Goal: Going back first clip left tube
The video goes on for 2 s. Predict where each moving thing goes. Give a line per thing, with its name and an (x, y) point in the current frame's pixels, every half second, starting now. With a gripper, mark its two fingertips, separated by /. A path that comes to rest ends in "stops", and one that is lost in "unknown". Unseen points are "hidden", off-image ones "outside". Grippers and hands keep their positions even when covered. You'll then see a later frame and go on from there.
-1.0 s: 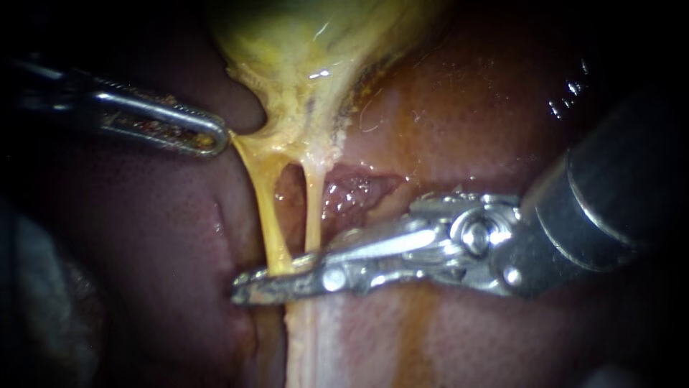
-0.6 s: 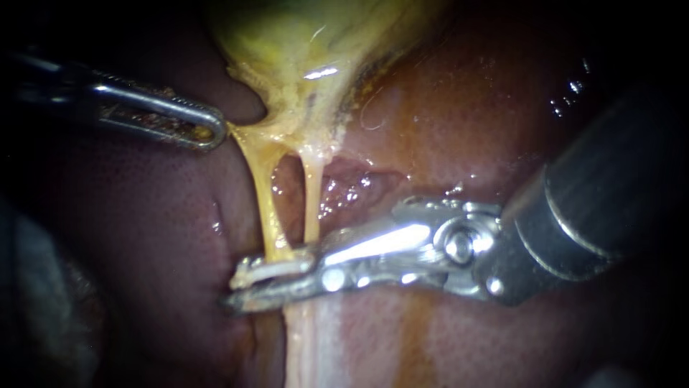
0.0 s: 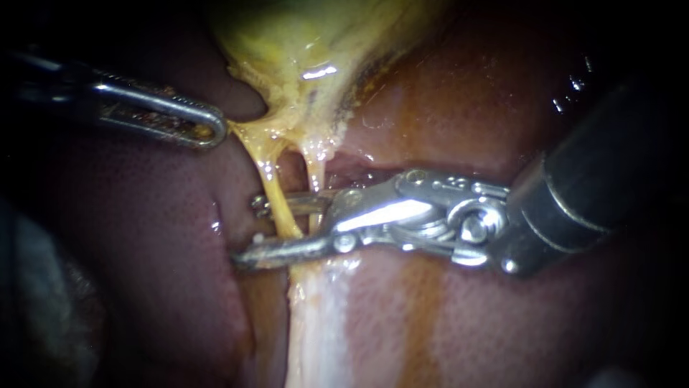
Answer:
white surgical clip: (284, 247) (284, 248) (284, 248) (292, 257) (299, 266)
left gripper: (226, 124)/(222, 135) (225, 124)/(221, 135) (225, 124)/(221, 135) (250, 134)/(245, 144) (274, 143)/(269, 154)
right gripper: (254, 204)/(235, 260) (325, 206)/(318, 276) (402, 195)/(401, 268) (411, 193)/(411, 267) (421, 192)/(422, 265)

